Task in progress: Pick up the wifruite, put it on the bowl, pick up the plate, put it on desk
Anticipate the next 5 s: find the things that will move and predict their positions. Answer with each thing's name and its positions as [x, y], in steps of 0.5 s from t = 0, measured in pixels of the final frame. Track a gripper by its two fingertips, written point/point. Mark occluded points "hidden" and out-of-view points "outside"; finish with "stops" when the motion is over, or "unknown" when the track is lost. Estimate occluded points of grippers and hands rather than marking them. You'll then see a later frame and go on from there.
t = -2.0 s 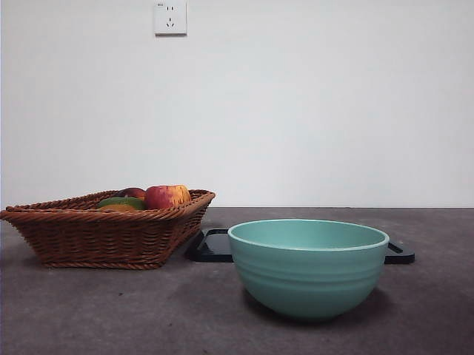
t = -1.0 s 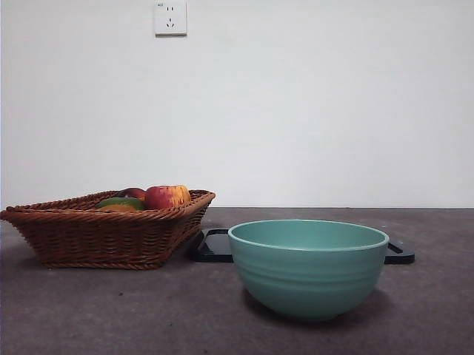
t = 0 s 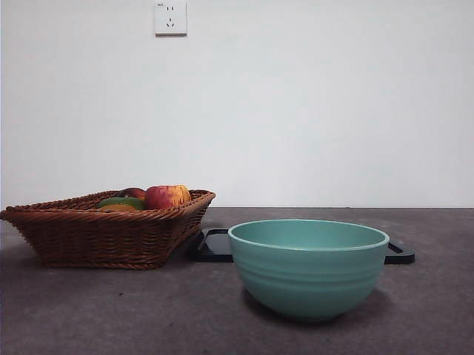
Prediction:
brown kiwifruit: [116, 220] [116, 220] [116, 220] [116, 220] [114, 220] [157, 129] [266, 146] [306, 252] [314, 264] stops
left gripper: outside [1, 64]/[51, 25] [56, 147]/[108, 131] [88, 214]/[136, 208] [98, 225]/[131, 220] [138, 124]/[183, 121] [246, 149]/[295, 139] [288, 249]/[334, 251] [274, 203]/[329, 198] [183, 55]/[224, 22] [73, 77]/[109, 23]

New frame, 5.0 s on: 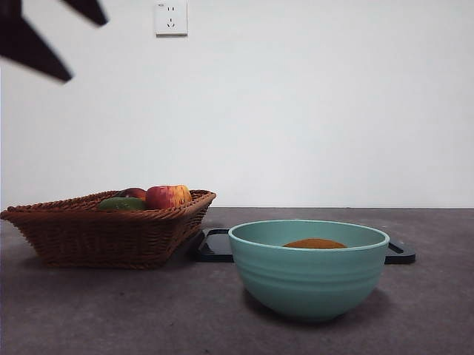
brown kiwifruit: [314, 264] [314, 264] [314, 264] [316, 264] [312, 261] hidden [293, 212] hidden hidden hidden hidden
teal bowl: [308, 268] [308, 268] [308, 268] [310, 268] [305, 246] [293, 164] [287, 213] [287, 223] stops
left gripper: [69, 78]/[104, 23] [58, 92]/[91, 33] stops
right gripper: outside [441, 42]/[472, 62] [350, 203]/[387, 211] [348, 242]/[367, 244] [341, 230]/[354, 231] [329, 152]/[340, 153] [317, 205]/[326, 206] [314, 205]/[335, 210] [343, 57]/[367, 66] [423, 7]/[448, 26] [458, 45]/[473, 71]

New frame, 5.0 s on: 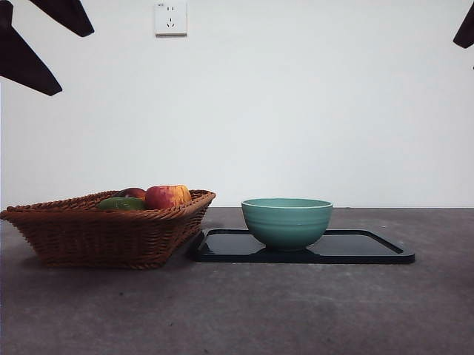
brown kiwifruit: hidden hidden hidden hidden hidden hidden hidden hidden [272, 132] [188, 1] [119, 57]
left gripper: [57, 92]/[90, 34] [57, 92]/[90, 34] [62, 90]/[94, 32] [162, 76]/[194, 33] [253, 127]/[284, 109] [277, 196]/[306, 191] [281, 226]/[309, 221] [283, 216]/[303, 212] [275, 182]/[297, 178] outside outside

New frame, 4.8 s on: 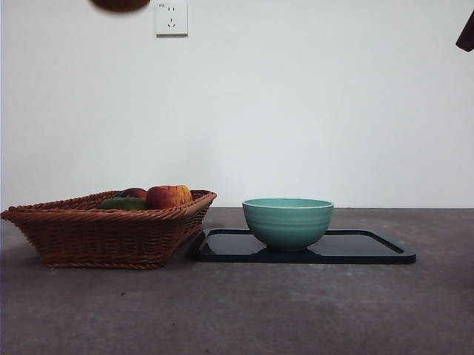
brown kiwifruit: [120, 0] [117, 127] [115, 212] [116, 220] stops
teal bowl: [287, 223] [287, 223] [287, 223] [287, 223] [287, 223] [287, 223] [287, 223] [287, 223] [287, 223] [288, 222] [289, 143]
left gripper: outside outside [95, 211]/[130, 209] [94, 189]/[134, 185] [107, 93]/[147, 67] [64, 58]/[95, 10] stops
right gripper: [460, 48]/[473, 74] [459, 48]/[473, 73] [459, 47]/[473, 73] [459, 47]/[473, 73] [459, 47]/[473, 73] [458, 46]/[473, 72] [416, 34]/[452, 68] [353, 76]/[395, 99] [312, 167]/[350, 178] [313, 208]/[331, 212] [321, 134]/[330, 137]

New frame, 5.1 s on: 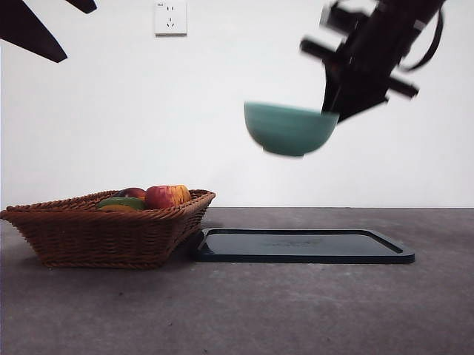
teal bowl: [290, 129] [331, 92] [305, 239] [304, 255] [303, 267] stops
left gripper: [63, 59]/[92, 10] [63, 59]/[92, 10] [63, 59]/[92, 10] [63, 59]/[92, 10] [62, 59]/[92, 10] [65, 55]/[88, 16] [72, 41]/[80, 31] [73, 41]/[80, 31] [66, 16]/[74, 7] outside outside
right gripper: [322, 120]/[331, 124] [369, 80]/[383, 86] [338, 224]/[353, 226] [359, 184]/[388, 193] [399, 128]/[429, 145] [473, 53]/[473, 80] outside outside outside outside outside

